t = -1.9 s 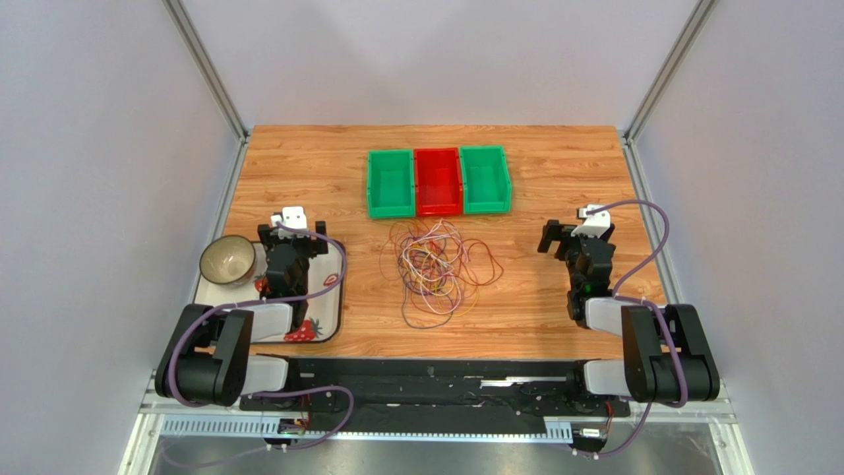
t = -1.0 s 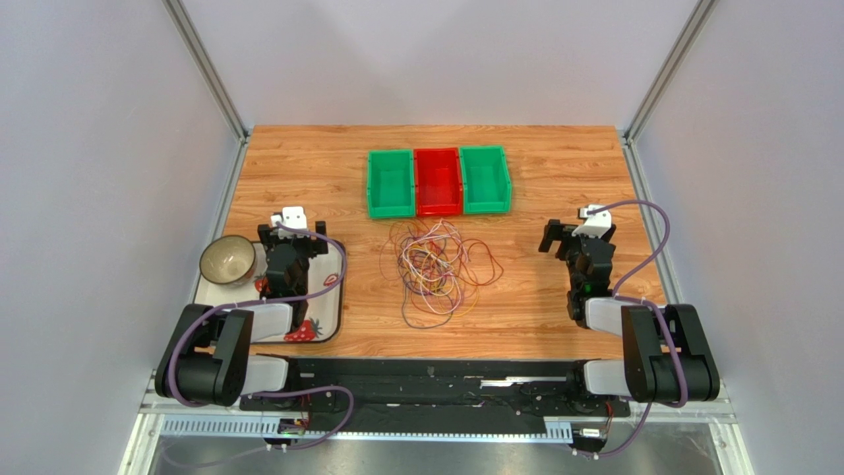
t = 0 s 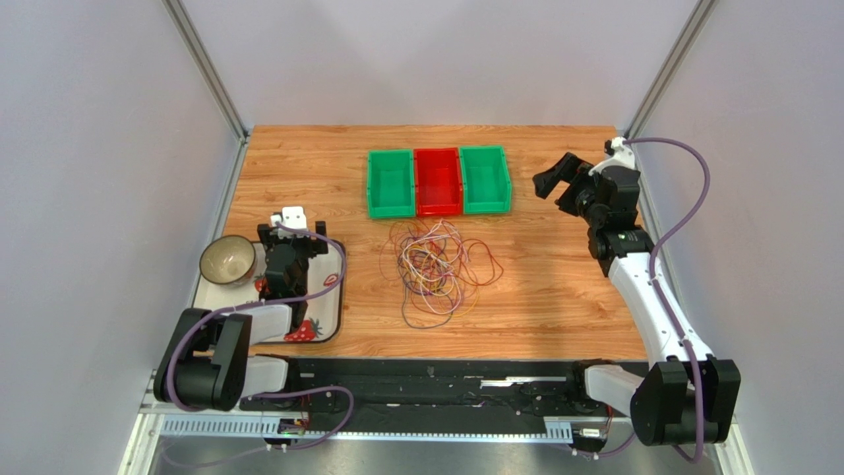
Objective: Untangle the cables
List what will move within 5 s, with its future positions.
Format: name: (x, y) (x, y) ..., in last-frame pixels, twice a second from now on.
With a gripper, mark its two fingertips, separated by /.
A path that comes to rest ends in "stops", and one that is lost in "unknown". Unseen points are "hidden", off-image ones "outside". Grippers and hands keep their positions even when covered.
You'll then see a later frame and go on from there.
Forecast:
robot's left gripper: (278, 224)/(314, 222) (255, 213)/(284, 195) (339, 207)/(367, 204) (390, 231)/(407, 233) (399, 250)/(411, 252) (407, 234)/(407, 234) (384, 154)/(384, 154) (408, 240)/(408, 240) (409, 244)/(409, 244) (403, 247)/(403, 247) (400, 253)/(400, 253)
robot's right gripper: (536, 177)/(567, 191) (517, 181)/(539, 199) (492, 186)/(517, 201) (491, 201)/(517, 214) (491, 202)/(516, 215) (490, 203)/(515, 216) (489, 194)/(513, 205) (481, 197)/(505, 203) (456, 218)/(480, 224) (447, 224)/(470, 235) (442, 224)/(457, 232)

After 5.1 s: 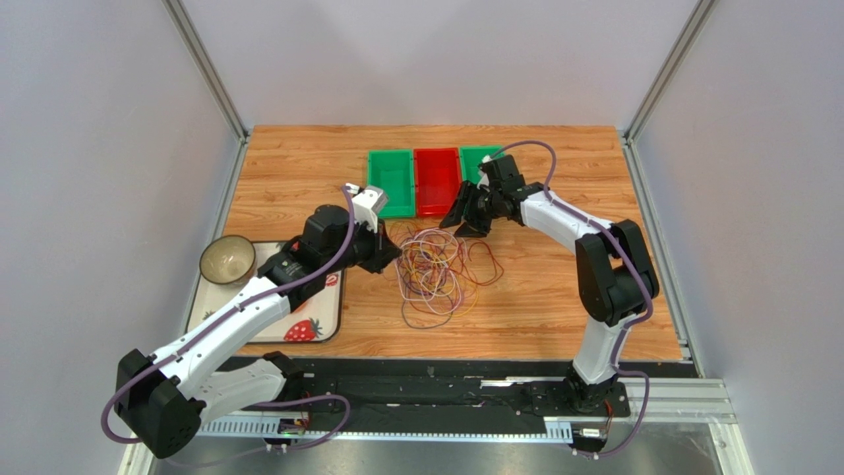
white cable: (430, 263) (430, 263) (434, 238) (448, 204) (464, 162) (457, 150) (471, 122) (470, 130) (481, 113) (485, 149) (485, 157)
robot's left gripper: (400, 252)/(400, 252) (400, 252)/(400, 252) (401, 248)/(409, 251) (423, 238)/(433, 241) (437, 247)/(445, 249) (429, 247)/(441, 250) (383, 236)/(404, 239) (319, 260)/(343, 262) (305, 267)/(330, 268) stops
robot's right gripper: (440, 227)/(454, 234) (444, 228)/(444, 228) (442, 185)/(442, 185) (446, 135)/(446, 135) (472, 73)/(472, 73) (489, 36)/(489, 36) (491, 37)/(491, 37) (492, 40)/(492, 40) (497, 44)/(497, 44) (510, 64)/(510, 64) (516, 82)/(516, 82)

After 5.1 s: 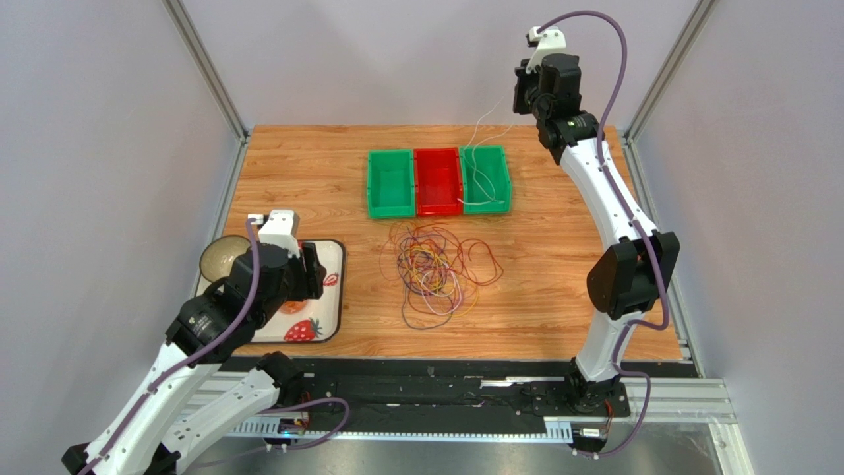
white cable: (485, 160) (484, 168) (483, 174) (480, 181) stops
robot's right gripper: (520, 88)/(520, 88) (520, 121)/(520, 121) (508, 146)/(508, 146) (488, 167)/(488, 167) (482, 161)/(482, 161) (487, 144)/(487, 144) (498, 129)/(498, 129) (485, 146)/(485, 146) (479, 172)/(479, 172) (493, 177)/(493, 177) (494, 176)/(494, 176)

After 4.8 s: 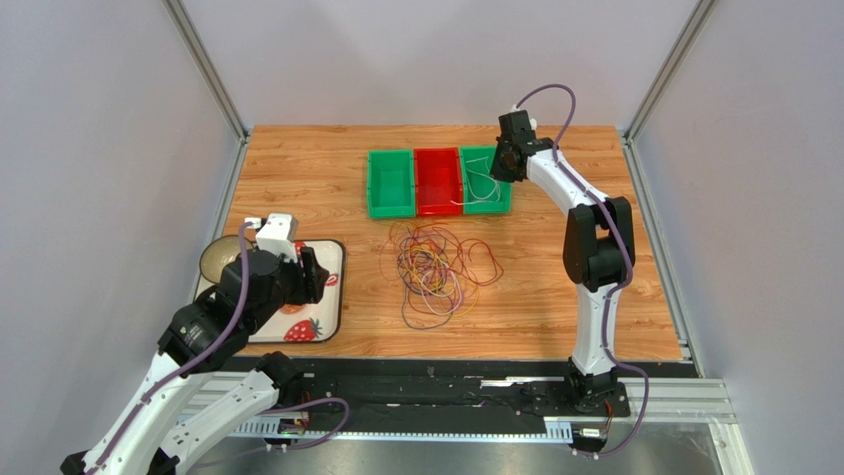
red cable: (425, 253) (425, 253) (425, 253) (425, 253) (425, 253) (425, 253) (425, 253) (425, 253) (427, 224) (417, 253) (410, 254)
robot's left gripper: (304, 270)/(327, 272) (308, 270)/(332, 272) (307, 270)/(330, 272) (307, 270)/(330, 272) (354, 258)/(375, 261) (406, 241)/(422, 244) (427, 242)/(442, 246) (436, 255)/(436, 255) (449, 161)/(449, 161) (416, 172)/(416, 172) (416, 206)/(416, 206)
robot's right gripper: (497, 178)/(497, 178) (479, 180)/(479, 180) (478, 182)/(496, 182) (483, 171)/(506, 171) (468, 228)/(490, 228) (464, 247)/(485, 249) (464, 249)/(485, 250) (463, 251)/(484, 252) (464, 250)/(485, 251) (465, 244)/(486, 245) (441, 242)/(460, 242)

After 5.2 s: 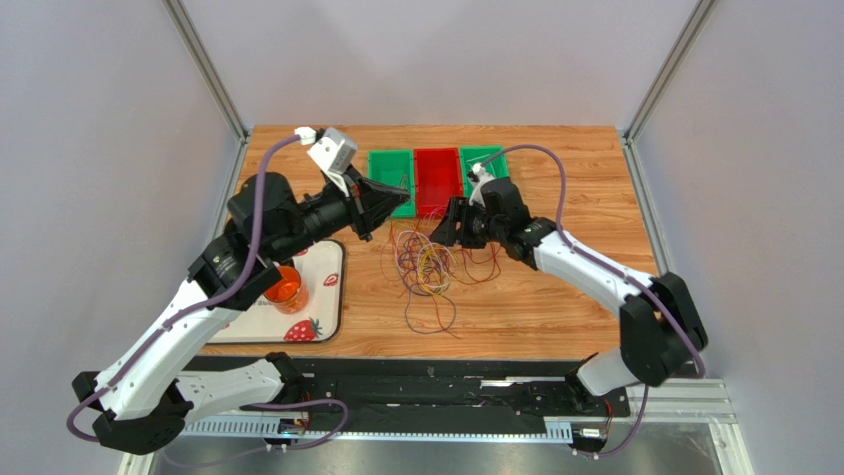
red cable: (409, 248) (380, 206) (322, 189) (376, 195) (395, 222) (404, 224) (410, 214) (413, 209) (417, 183) (423, 144) (434, 119)
tangle of coloured cables: (434, 268) (436, 273) (444, 280) stops
robot's left gripper: (408, 194)/(408, 194) (359, 161)/(359, 161) (296, 112)/(296, 112) (358, 131)/(358, 131) (392, 150)/(392, 150) (402, 152)/(402, 152) (410, 152)/(410, 152) (412, 150)/(412, 150) (410, 150)/(410, 150) (414, 162)/(445, 170) (337, 197)/(375, 203)
robot's right gripper: (430, 238)/(448, 239) (410, 256)/(425, 258) (427, 278)/(442, 279) (437, 250)/(457, 247) (447, 222)/(467, 212) (431, 217)/(447, 203) (427, 214)/(441, 198) (435, 202)/(435, 202) (436, 153)/(436, 153) (430, 114)/(430, 114) (456, 80)/(456, 80)

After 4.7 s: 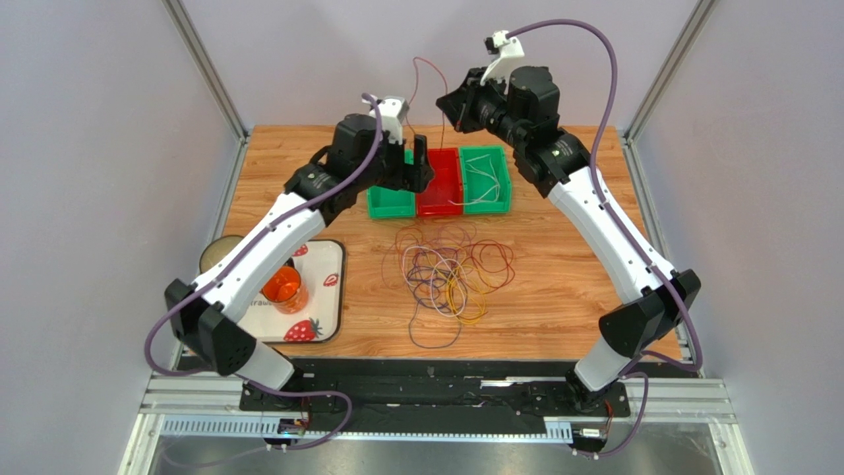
red cable: (426, 128) (439, 113) (419, 122) (447, 130) (450, 135) (457, 141) (455, 147) (441, 156) (441, 170) (436, 180) (435, 182)
robot's left gripper: (398, 166)/(431, 173) (317, 237)/(354, 242) (304, 271)/(340, 276) stops
robot's right gripper: (441, 100)/(441, 100) (449, 81)/(449, 81) (446, 90)/(446, 90) (467, 96)/(467, 96) (470, 105)/(470, 105) (490, 121)/(490, 121) (488, 125)/(488, 125) (456, 140)/(456, 140) (460, 166)/(460, 166) (443, 181)/(443, 181) (438, 182)/(438, 182)

